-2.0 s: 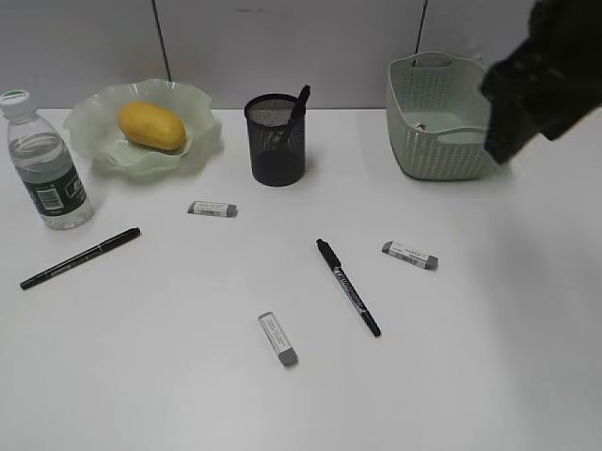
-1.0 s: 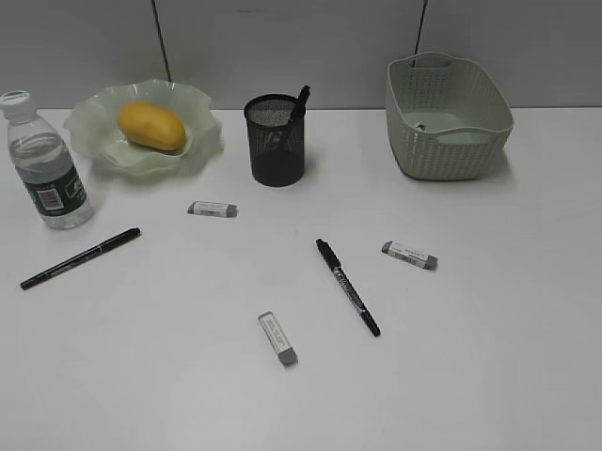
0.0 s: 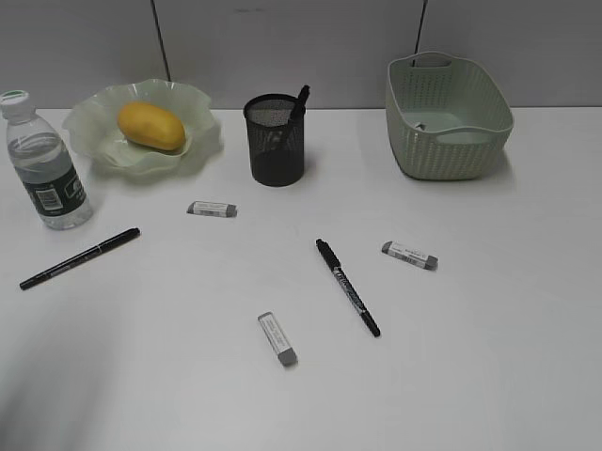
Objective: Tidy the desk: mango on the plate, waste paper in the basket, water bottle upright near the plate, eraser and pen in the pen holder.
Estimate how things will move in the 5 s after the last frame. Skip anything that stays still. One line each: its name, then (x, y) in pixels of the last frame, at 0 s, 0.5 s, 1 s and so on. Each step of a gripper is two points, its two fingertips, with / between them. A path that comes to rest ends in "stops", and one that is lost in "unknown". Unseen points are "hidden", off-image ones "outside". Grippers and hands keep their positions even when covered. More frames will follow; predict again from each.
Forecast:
black marker pen: (81, 258) (81, 258) (81, 258) (81, 258) (81, 258) (81, 258) (81, 264) (124, 205) (228, 83) (250, 55) (270, 99)
robot's left gripper: outside (10, 158)/(45, 181) (90, 182)/(112, 206) (115, 211)/(132, 233) (119, 230)/(134, 250) (122, 235)/(129, 244) (124, 237)/(128, 242) (160, 168)/(166, 172) (235, 28)/(244, 29) (243, 0)/outside (257, 49)/(269, 48)

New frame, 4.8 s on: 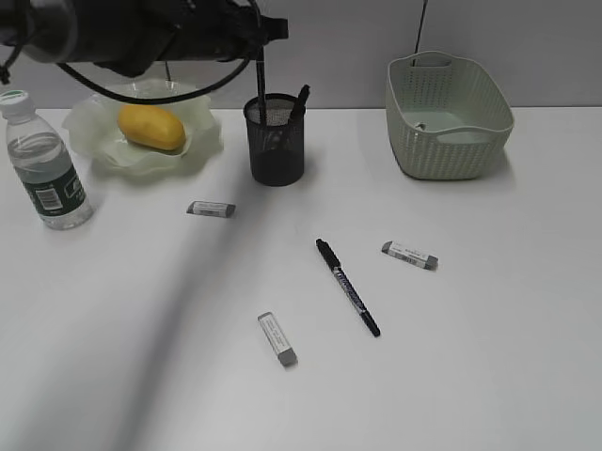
black marker pen: (262, 85) (286, 127) stops
robot's left gripper: (256, 36)/(265, 35) (249, 51)/(280, 48) (264, 35)/(296, 39) (144, 103)/(181, 115) (19, 167)/(64, 179) outside outside stops
robot's right gripper: outside outside outside outside outside outside outside outside outside (440, 179)/(491, 160) (333, 202)/(377, 186)

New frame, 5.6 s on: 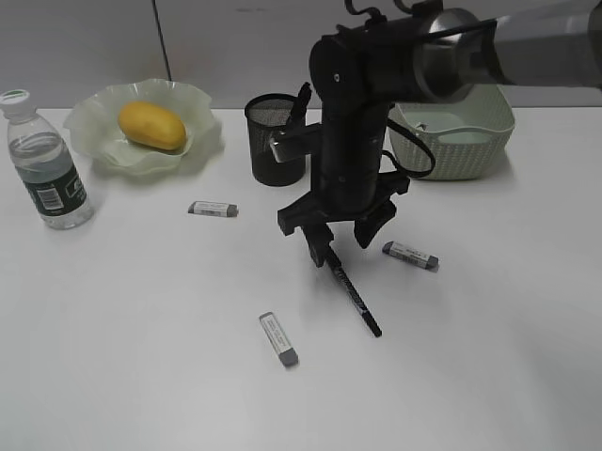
black marker pen with white lettering: (348, 288) (348, 288) (345, 282) (307, 201) (258, 87) (257, 77) (267, 106) (275, 120) (278, 127) stops
robot's right gripper: (318, 257)/(358, 242) (315, 269)/(345, 258) (321, 263)/(333, 259) (288, 187)/(299, 184) (236, 31)/(247, 29) (235, 31)/(245, 27) (238, 59)/(253, 53) (250, 76)/(282, 63) (312, 64)/(348, 44) (458, 69)/(504, 55) outside

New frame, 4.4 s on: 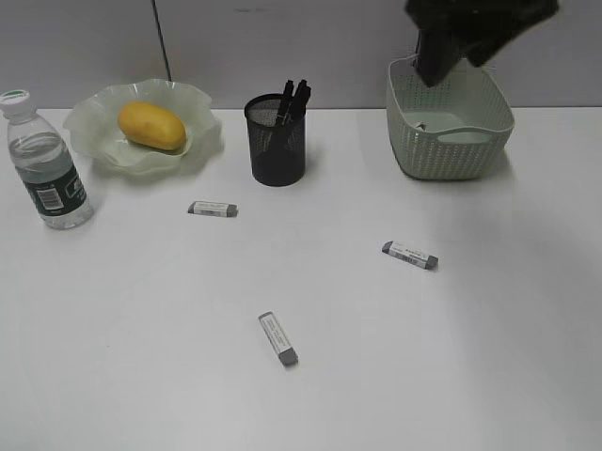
robot's left gripper: outside outside outside outside outside outside (72, 96)/(105, 114) (173, 120)/(189, 143) (205, 173)/(211, 199) (214, 190)/(220, 215) (216, 194)/(222, 216)
robot's right gripper: (429, 71)/(472, 56) outside outside outside stops

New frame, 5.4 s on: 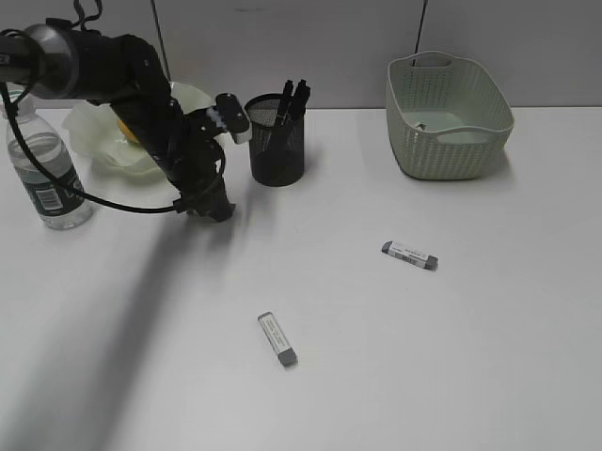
grey eraser in white sleeve: (212, 209) (215, 170) (227, 115) (257, 69) (265, 127) (267, 146) stops
robot's left gripper: (220, 206)/(225, 219) (219, 211)/(223, 217) (236, 92)/(243, 97) (269, 51)/(279, 52) (270, 74)/(287, 77) (271, 45)/(298, 50) (189, 100)/(219, 110) (86, 110)/(122, 118) outside outside outside

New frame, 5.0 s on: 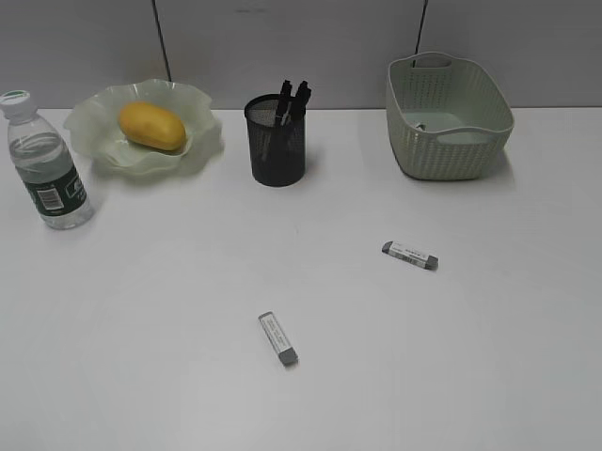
grey eraser in white sleeve: (410, 256) (410, 256) (410, 256) (410, 256) (410, 256) (411, 255) (408, 244) (321, 144) (284, 113) (261, 94) hidden
robot's right gripper: outside outside (489, 211)/(521, 187) (420, 229)/(441, 204) (406, 258)/(423, 233) (395, 255)/(410, 234) (398, 247)/(404, 239) (302, 122)/(312, 117) (264, 53)/(275, 50) (250, 83)/(268, 77) (263, 105)/(288, 93)

